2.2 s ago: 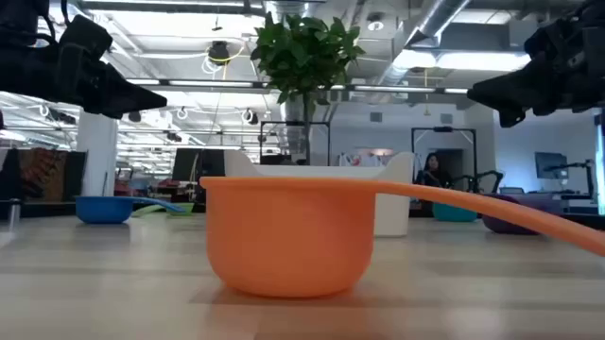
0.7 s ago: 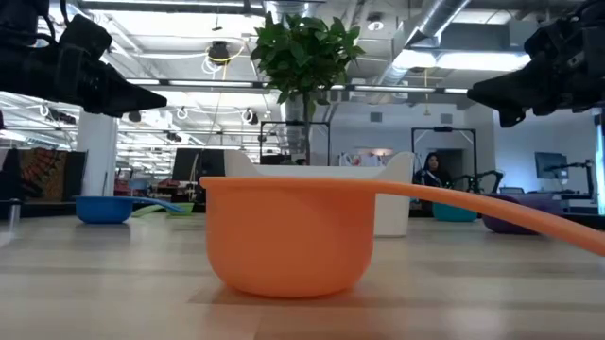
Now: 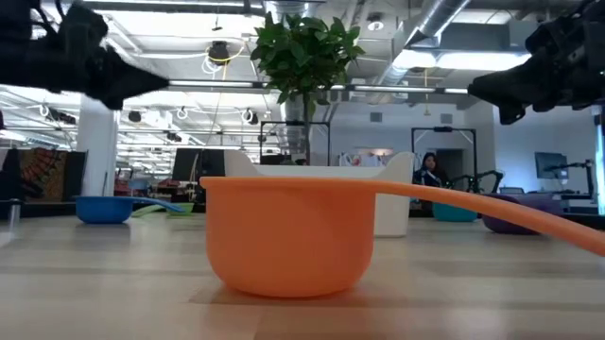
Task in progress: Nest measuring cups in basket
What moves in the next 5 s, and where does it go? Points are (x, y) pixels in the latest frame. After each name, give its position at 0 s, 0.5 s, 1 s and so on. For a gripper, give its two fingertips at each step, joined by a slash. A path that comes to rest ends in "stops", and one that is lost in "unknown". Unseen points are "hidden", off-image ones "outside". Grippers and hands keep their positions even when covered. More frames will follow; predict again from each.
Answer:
robot's left gripper: (167, 79)/(167, 79) (168, 80)/(168, 80) (164, 95)/(166, 92) (164, 113)/(167, 108) (177, 120)/(179, 114) (177, 139)/(181, 136) (180, 134)/(184, 130) (180, 130)/(184, 127) (180, 125)/(185, 122) (181, 121)/(186, 118) (187, 122)/(191, 119)
robot's right gripper: (474, 85)/(468, 92) (475, 52)/(469, 61) (470, 44)/(468, 54) (461, 102)/(465, 111) (464, 137)/(472, 143) (458, 138)/(467, 144) (472, 158)/(481, 166) (531, 140)/(541, 145) (531, 157)/(542, 157) (504, 165)/(520, 169) (514, 182)/(528, 184)

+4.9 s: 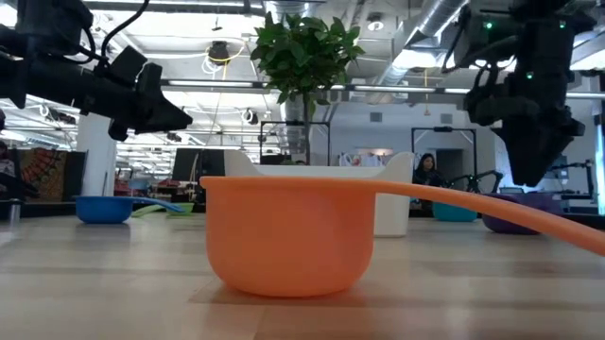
purple measuring cup: (520, 213) (520, 213) (520, 213) (485, 188) (486, 183) (497, 186) (511, 193) (525, 204) (537, 212) stops
robot's left gripper: (187, 121)/(191, 118) (188, 116)/(193, 112) (196, 109)/(200, 104) (195, 116)/(196, 114) (193, 119)/(193, 119) (193, 119)/(193, 119) (194, 111)/(194, 111) (200, 107)/(200, 107) (205, 85)/(205, 85) stops
robot's right gripper: (518, 183)/(531, 184) (520, 190)/(530, 191) (528, 212)/(534, 210) (501, 189)/(504, 189) (468, 152)/(471, 153) (479, 171)/(481, 172) (528, 187)/(535, 189) (546, 196)/(562, 197) outside outside outside

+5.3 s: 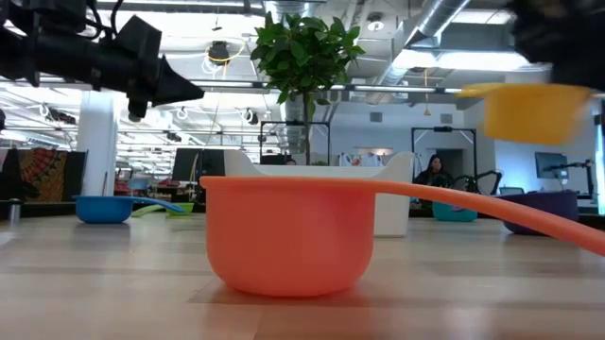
purple measuring cup: (537, 212) (537, 212) (537, 212) (537, 212) (537, 212) (537, 212) (537, 212) (537, 212) (537, 212) (537, 212) (468, 170)
yellow measuring cup: (530, 111) (472, 142) (447, 170) (449, 198) (450, 203) stops
robot's left gripper: (203, 92)/(203, 92) (196, 109)/(196, 109) (194, 111)/(194, 111) (192, 119)/(192, 119) (192, 121)/(192, 121) (196, 116)/(196, 116) (196, 112)/(196, 112) (199, 93)/(198, 92) (179, 99)/(179, 95) (180, 101)/(180, 98) (188, 111)/(189, 110)
robot's right gripper: (533, 117)/(537, 120) (466, 133)/(470, 134) (464, 170)/(469, 171) (463, 182)/(472, 183) (481, 172)/(501, 173) (498, 157)/(512, 161) (434, 121)/(440, 129) (522, 160)/(526, 162) (534, 187)/(538, 183) (536, 198)/(537, 197) (481, 153)/(481, 153)

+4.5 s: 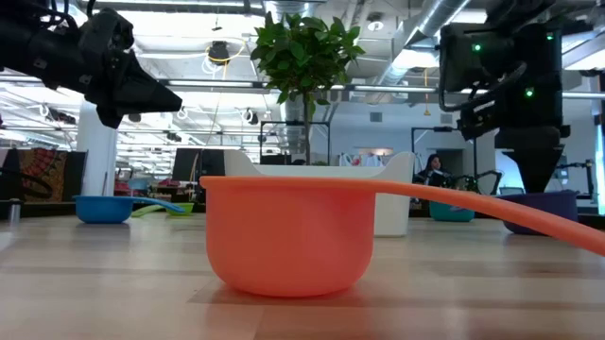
purple measuring cup: (537, 212) (468, 170) (458, 175) (457, 182) (457, 189) (458, 201) stops
robot's left gripper: (180, 101)/(180, 98) (188, 111)/(189, 110) (191, 113)/(192, 112) (191, 113)/(192, 112) (191, 113)/(193, 112) (192, 113)/(193, 112) (192, 114)/(193, 112) (191, 114)/(192, 113) (192, 113)/(192, 112) (184, 103)/(183, 100) (155, 54)/(152, 48)
robot's right gripper: (536, 198)/(537, 197) (481, 153)/(481, 153) (465, 168)/(465, 168) (460, 171)/(460, 171) (461, 171)/(467, 172) (451, 170)/(458, 171) (423, 196)/(424, 195) (421, 188)/(423, 186) (422, 161)/(426, 162) (396, 113)/(398, 117) (372, 88)/(372, 95)

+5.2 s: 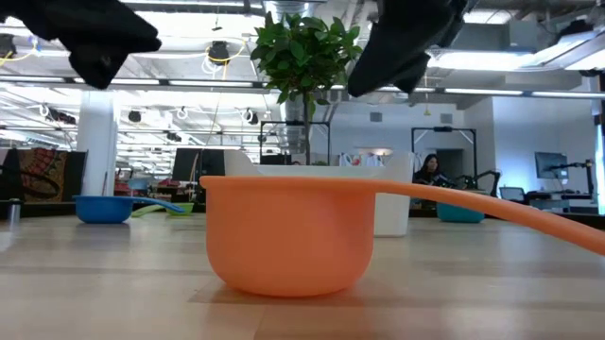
orange measuring cup: (310, 230) (310, 230) (326, 223) (436, 193) (536, 214) (586, 230) (586, 230) (580, 230) (561, 226) (541, 222) (522, 209)
robot's left gripper: (158, 34)/(154, 28) (174, 68)/(172, 63) (174, 92)/(171, 86) (174, 90)/(171, 85) (177, 92)/(174, 87) (179, 92)/(176, 87) (176, 110)/(174, 106) (166, 117)/(165, 113) (149, 114)/(146, 109) (179, 115)/(177, 114) (226, 146)/(226, 147)
robot's right gripper: (355, 82)/(353, 91) (299, 111)/(295, 132) (329, 201)/(323, 208) (408, 195)/(409, 195) (579, 227)/(583, 224) (586, 165)/(588, 164) (534, 168)/(486, 163) (520, 193)/(501, 190) (513, 193)/(502, 192) (522, 194)/(508, 193) (493, 201)/(488, 201)

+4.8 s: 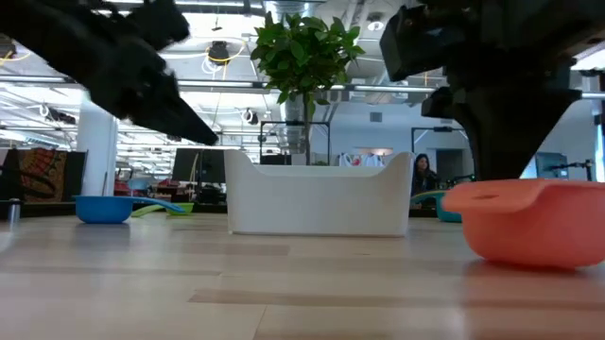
orange measuring cup: (529, 220) (510, 193) (531, 230) (525, 217) (519, 203) (477, 168) (455, 159) (456, 172) (458, 182) (458, 189) (458, 196)
robot's left gripper: (217, 137)/(217, 138) (230, 112)/(230, 112) (235, 74)/(235, 74) (242, 87)/(243, 87) (247, 101)/(248, 102) (245, 112)/(246, 113) (244, 115)/(245, 116) (236, 126)/(237, 128) stops
robot's right gripper: (498, 195)/(497, 195) (492, 202)/(491, 202) (502, 202)/(489, 202) (475, 201)/(473, 201) (517, 177)/(516, 177) (483, 148)/(483, 148) (476, 149)/(478, 149) (473, 164)/(476, 165) (473, 171)/(483, 172) (476, 167)/(488, 168) (443, 154)/(452, 156)

